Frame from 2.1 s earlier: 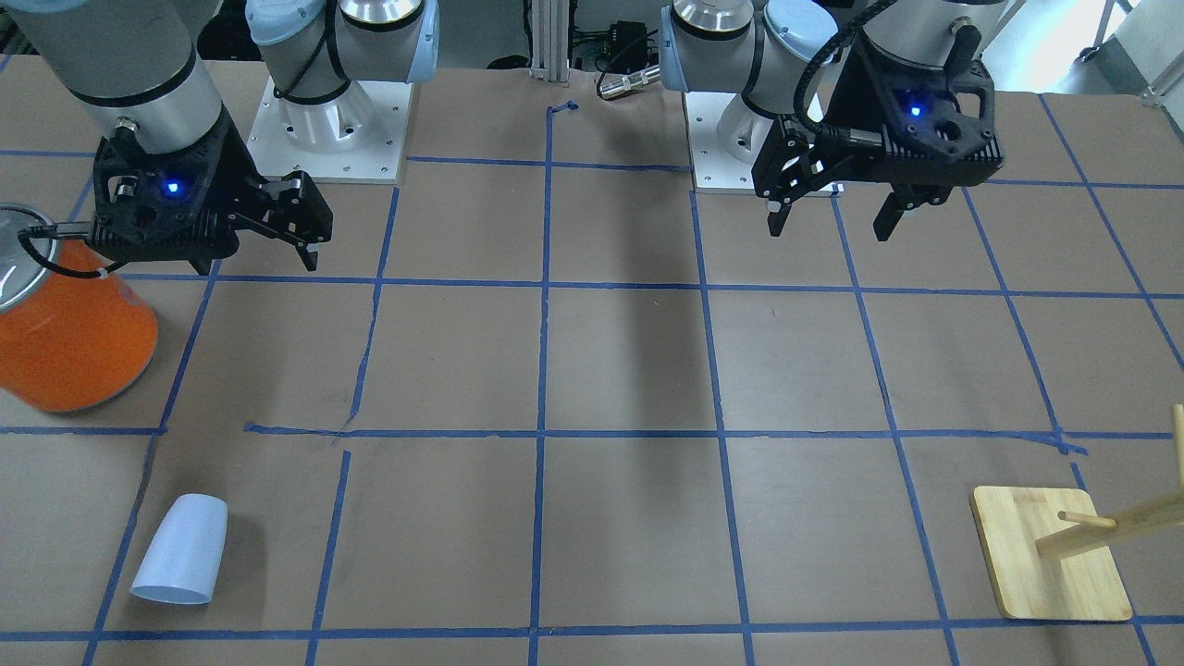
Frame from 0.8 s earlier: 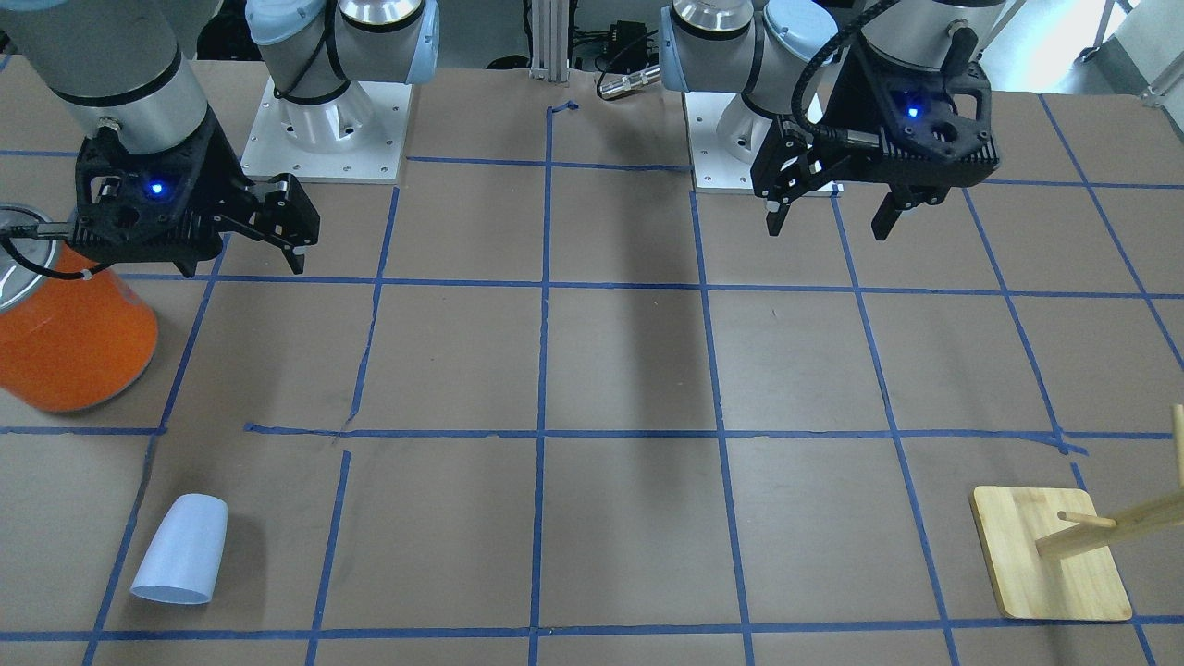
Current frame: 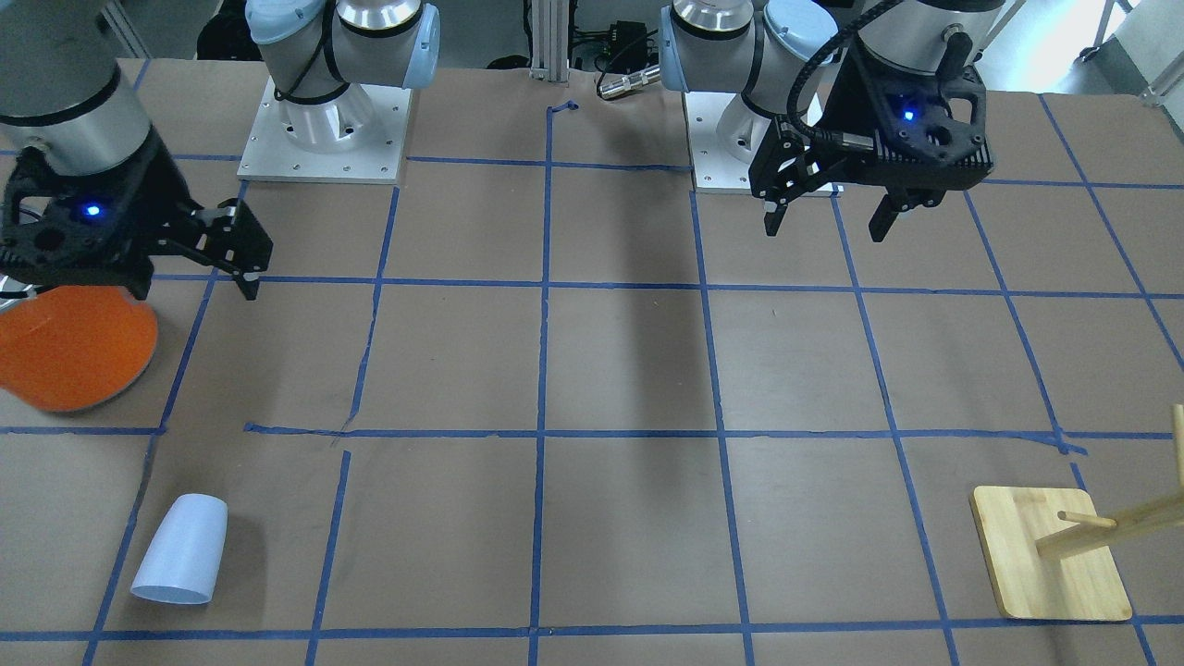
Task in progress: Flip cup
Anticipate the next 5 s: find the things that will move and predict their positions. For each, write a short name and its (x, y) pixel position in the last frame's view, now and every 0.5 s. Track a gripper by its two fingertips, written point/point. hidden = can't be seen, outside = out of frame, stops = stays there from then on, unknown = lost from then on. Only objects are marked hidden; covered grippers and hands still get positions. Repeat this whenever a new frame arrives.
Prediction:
light blue cup: (181, 551) (181, 551) (181, 551) (181, 551) (181, 551) (180, 553) (258, 551) (421, 545) (501, 508) (581, 472) (613, 454)
robot's right gripper: (221, 311)/(120, 309) (164, 438)/(69, 438) (193, 519)/(108, 521) (224, 543)/(146, 546) (227, 558)/(152, 561) (229, 561)/(162, 563) (264, 554)/(194, 565) (451, 521)/(390, 559) (565, 485)/(539, 540) (615, 451)/(612, 505) (618, 433)/(622, 484)

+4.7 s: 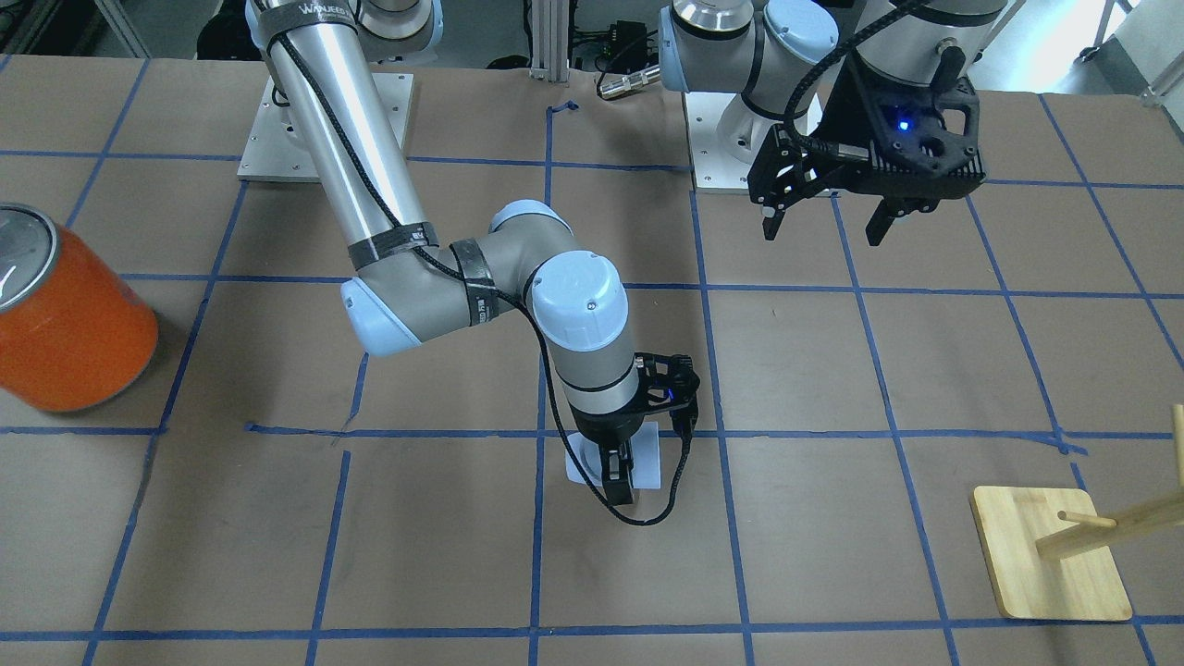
robot's left gripper: (865, 241)/(771, 236) (864, 240)/(770, 235) (860, 239)/(766, 233) (858, 239)/(765, 234) (858, 239)/(765, 234) (845, 245)/(755, 236) (829, 280)/(748, 263) (751, 382)/(688, 359) (702, 439)/(650, 416) (679, 463)/(633, 443) (665, 459)/(623, 442)
robot's right gripper: (621, 440)/(623, 493) (615, 430)/(620, 481) (612, 427)/(619, 477) (612, 426)/(619, 479) (610, 419)/(613, 480) (566, 399)/(511, 445) (434, 373)/(351, 374) (319, 292)/(227, 283) (311, 277)/(217, 268) stops

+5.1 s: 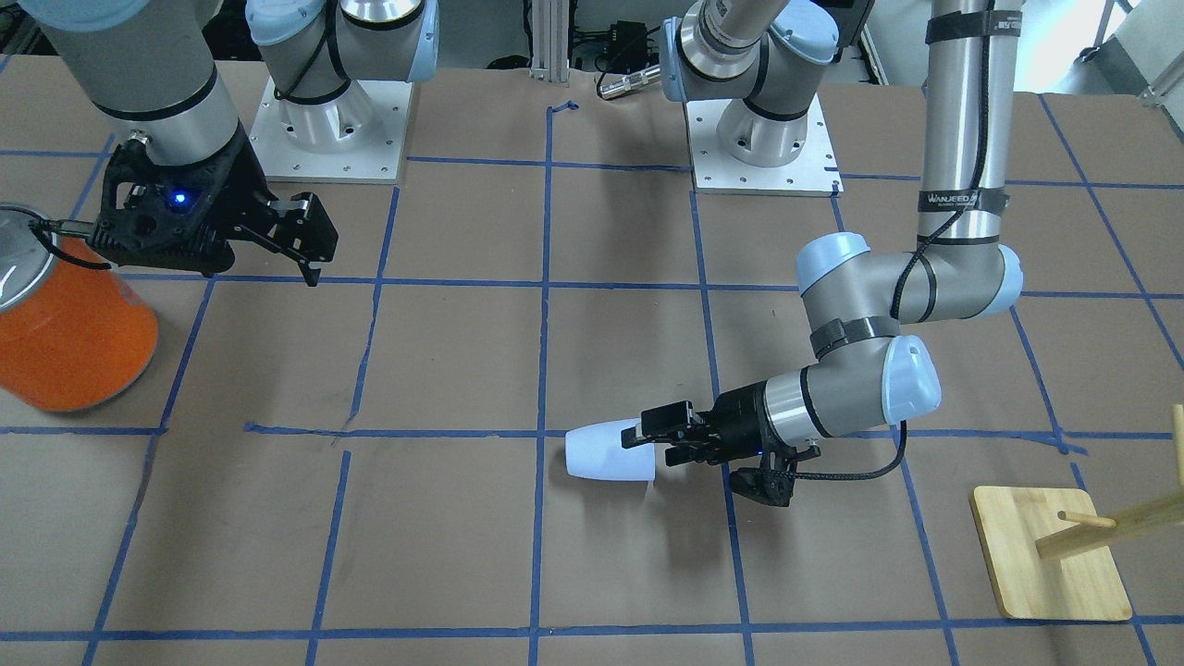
light blue cup: (610, 451) (610, 451) (610, 452) (609, 453) (639, 459) (697, 474) (764, 494) (830, 514) (858, 524) (851, 524) (845, 522)
robot's left gripper: (661, 458)/(620, 442) (643, 457)/(606, 441) (622, 458)/(603, 450) (607, 451)/(603, 450) (621, 452)/(618, 451) (713, 471)/(710, 471) (804, 484)/(799, 484) (833, 518)/(828, 519) (829, 532)/(825, 532) (834, 534)/(813, 534) (868, 521)/(804, 522)

